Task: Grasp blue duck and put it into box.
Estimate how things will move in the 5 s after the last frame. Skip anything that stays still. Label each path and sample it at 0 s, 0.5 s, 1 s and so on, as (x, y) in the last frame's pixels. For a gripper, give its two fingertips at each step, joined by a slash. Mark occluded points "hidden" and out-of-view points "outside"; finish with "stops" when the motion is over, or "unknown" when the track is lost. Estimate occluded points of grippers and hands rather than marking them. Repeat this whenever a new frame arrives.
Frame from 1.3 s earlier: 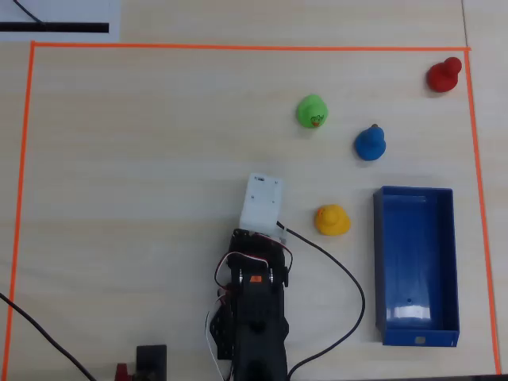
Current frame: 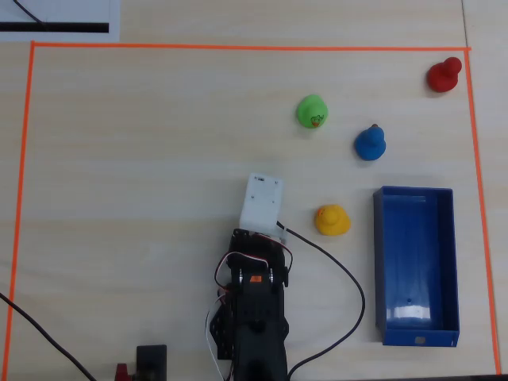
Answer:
gripper: (253, 235)/(250, 235) (253, 235)/(250, 235) (253, 235)/(250, 235) (260, 224)/(259, 224) (399, 138)/(363, 109) (434, 117)/(396, 88) (413, 132)/(378, 107) (397, 143)/(365, 120) (391, 145)/(360, 123) (387, 147)/(383, 144) (460, 168)/(457, 162)

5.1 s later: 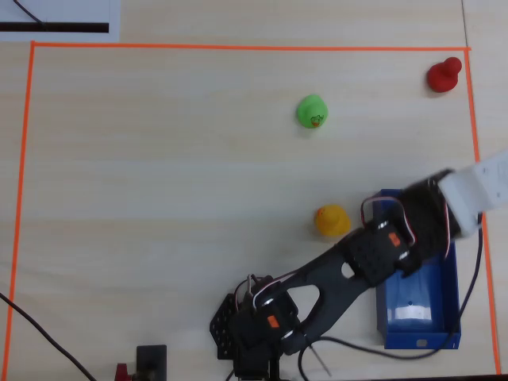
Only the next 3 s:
gripper: (465, 187)/(462, 182) (421, 259)/(418, 254) (442, 221)/(422, 174) (313, 143)/(313, 143) (235, 201)/(235, 201) (237, 235)/(232, 234) (237, 234)/(231, 233)

